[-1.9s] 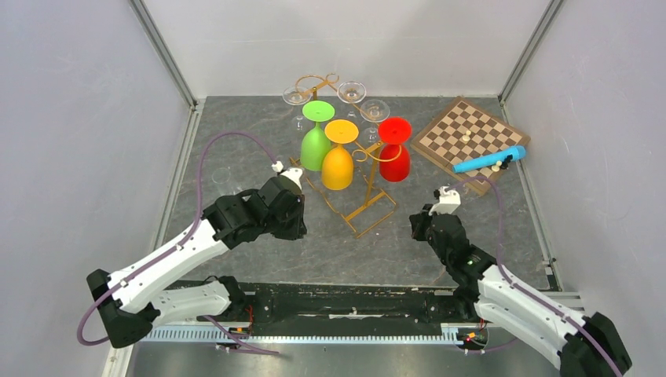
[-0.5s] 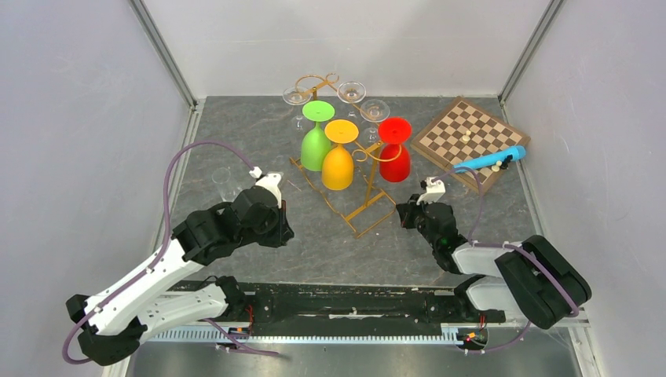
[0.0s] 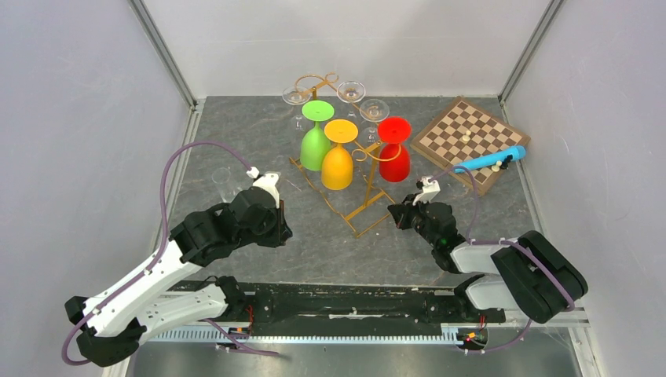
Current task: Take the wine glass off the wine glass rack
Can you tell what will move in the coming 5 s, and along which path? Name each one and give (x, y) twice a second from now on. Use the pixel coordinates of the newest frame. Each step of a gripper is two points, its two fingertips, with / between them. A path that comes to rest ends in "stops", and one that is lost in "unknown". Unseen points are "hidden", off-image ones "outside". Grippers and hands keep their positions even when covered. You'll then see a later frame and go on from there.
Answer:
red wine glass: (394, 153) (394, 153) (394, 153) (390, 156) (379, 167) (369, 178) (363, 184) stops
orange wine glass: (338, 158) (338, 158) (338, 158) (334, 159) (323, 164) (312, 168) (306, 171) stops
green wine glass: (316, 139) (316, 139) (316, 139) (313, 139) (306, 141) (299, 143) stops
gold wire wine glass rack: (343, 164) (343, 164) (343, 164) (341, 164) (333, 168) (326, 171) stops
clear wine glass: (351, 110) (351, 110) (350, 110) (348, 112) (344, 118) (340, 124) stops
clear wine glass: (373, 128) (373, 128) (372, 128) (369, 131) (362, 139) (354, 147) (350, 152) stops
robot's left gripper: (290, 233)/(290, 233) (290, 233)/(290, 233) (289, 235)/(289, 235) (287, 236)/(287, 236) (286, 236)/(286, 236) (285, 234)/(285, 234) (284, 231)/(284, 231) (275, 223)/(279, 223) (260, 218)/(278, 218) (255, 216)/(277, 216) (251, 216)/(273, 216)
robot's right gripper: (389, 205)/(389, 205) (405, 199)/(405, 199) (399, 194)/(399, 194) (392, 200)/(392, 200) (381, 211)/(381, 211) (364, 218)/(364, 218) (370, 216)/(371, 215) (398, 195)/(413, 193) (397, 164)/(425, 158) (388, 153)/(413, 146) (372, 156)/(388, 154)

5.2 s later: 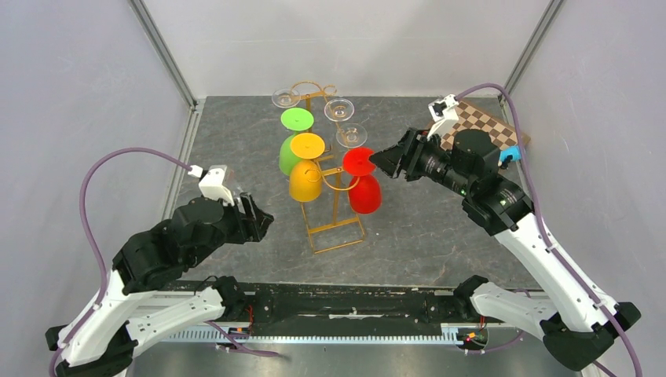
red wine glass: (363, 184) (363, 184) (363, 178) (363, 171) (363, 164) (366, 164) (369, 165) (373, 165) (377, 166) stops
robot's right gripper: (371, 157)/(384, 156) (368, 160)/(378, 160) (367, 160)/(372, 160) (368, 160)/(370, 160) (367, 159)/(367, 159) (369, 159)/(369, 159) (375, 157)/(375, 157) (382, 157)/(382, 157) (387, 157)/(387, 157) (388, 155)/(388, 155) (393, 153)/(393, 153)

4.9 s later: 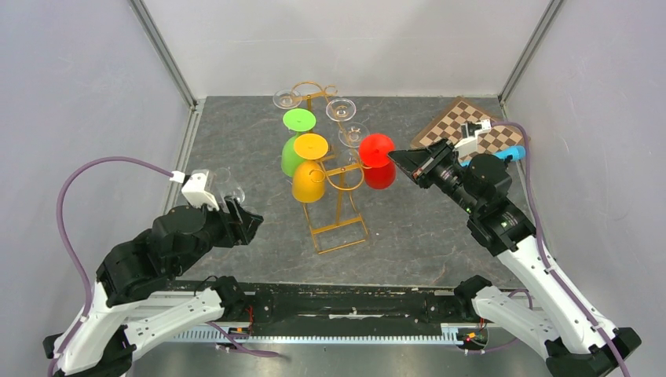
red wine glass: (379, 165) (380, 177) (382, 190) (380, 205) (360, 231) (337, 253) (313, 259) (294, 248) (282, 237) (278, 231) (279, 232)
robot's left gripper: (241, 217)/(262, 217) (245, 215)/(266, 215) (256, 218)/(278, 220) (263, 224)/(284, 226) (271, 228)/(290, 230) (276, 234)/(294, 235) (276, 244)/(291, 245) (277, 251)/(290, 249) (279, 253)/(291, 251) (284, 254)/(290, 253) (291, 255)/(291, 255)
robot's right gripper: (391, 152)/(391, 152) (408, 159)/(408, 159) (408, 182)/(408, 182) (391, 216)/(391, 216) (378, 242)/(378, 242) (352, 270)/(352, 270) (328, 277)/(328, 277) (308, 276)/(308, 276) (291, 279)/(291, 279) (285, 272)/(285, 272) (282, 270)/(282, 270)

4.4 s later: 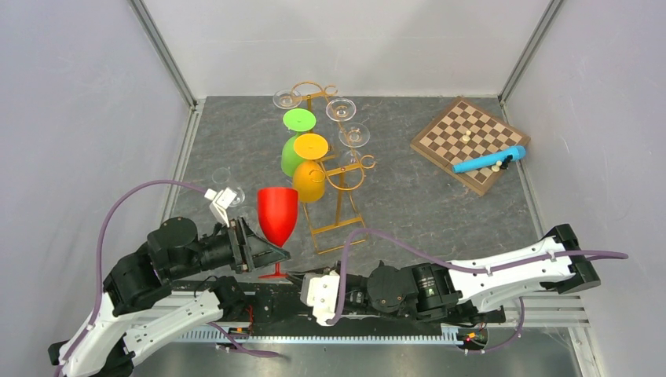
red wine glass: (278, 231) (279, 232) (280, 233) (280, 241) (279, 251) (275, 256) (270, 263) (265, 266) (263, 269) (284, 265) (322, 256)
robot's left gripper: (284, 254)/(290, 253) (291, 255)/(291, 255) (291, 258)/(291, 258) (286, 269)/(286, 269) (280, 279)/(280, 279) (277, 283)/(277, 283) (270, 290)/(270, 290) (266, 293)/(266, 293) (265, 294)/(265, 294) (264, 290)/(265, 295) (264, 270)/(270, 284)
robot's right gripper: (286, 274)/(286, 274) (282, 270)/(282, 270) (289, 272)/(293, 255) (302, 264)/(310, 239) (306, 248)/(312, 221) (302, 259)/(301, 232) (296, 262)/(292, 234) (286, 265)/(283, 239) (280, 260)/(279, 255) (282, 263)/(282, 263) (315, 278)/(315, 278)

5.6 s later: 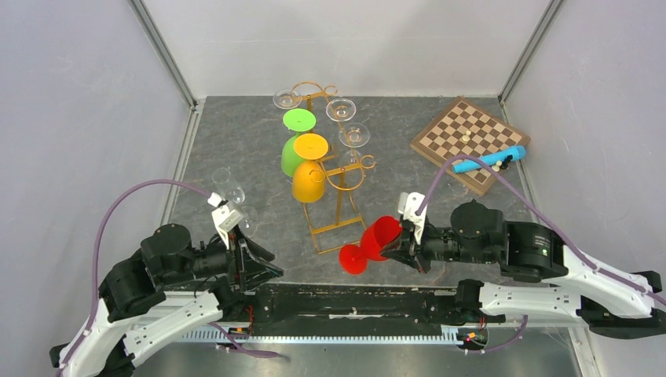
red wine glass: (371, 244) (396, 219) (421, 193) (436, 176) (442, 169) stops
robot's left gripper: (276, 257)/(284, 270) (278, 257)/(285, 270) (276, 258)/(282, 272) (274, 260)/(281, 274) (271, 259)/(278, 274) (268, 256)/(277, 271) (267, 252)/(277, 267) (269, 247)/(282, 262) (273, 226)/(290, 237) (285, 186)/(303, 191) (290, 153)/(310, 152)
robot's right gripper: (380, 251)/(380, 251) (404, 219)/(404, 219) (424, 186)/(424, 186) (428, 166)/(428, 166) (434, 158)/(434, 158) (434, 155)/(434, 155) (432, 155)/(435, 155) (428, 146)/(445, 144) (424, 129)/(443, 127) (423, 131)/(442, 127) (426, 139)/(447, 133)

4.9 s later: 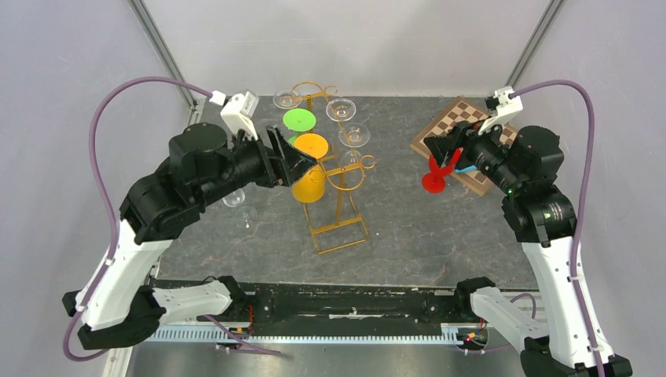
orange wine glass: (310, 171) (310, 171) (310, 171) (310, 171) (306, 170) (306, 160) (304, 159) (300, 159) (295, 157) (292, 158) (288, 158)
green wine glass: (298, 147) (298, 147) (298, 147) (298, 147) (297, 146) (310, 134) (309, 132) (308, 137) (305, 139) stops
robot's left gripper: (293, 158)/(314, 159) (283, 147)/(298, 142) (291, 148)/(302, 141) (297, 149)/(306, 142) (300, 147)/(305, 143) (303, 145)/(303, 145) (303, 145)/(303, 145) (300, 144)/(300, 144) (293, 143)/(293, 143) (289, 144)/(289, 144) (287, 144)/(287, 144)

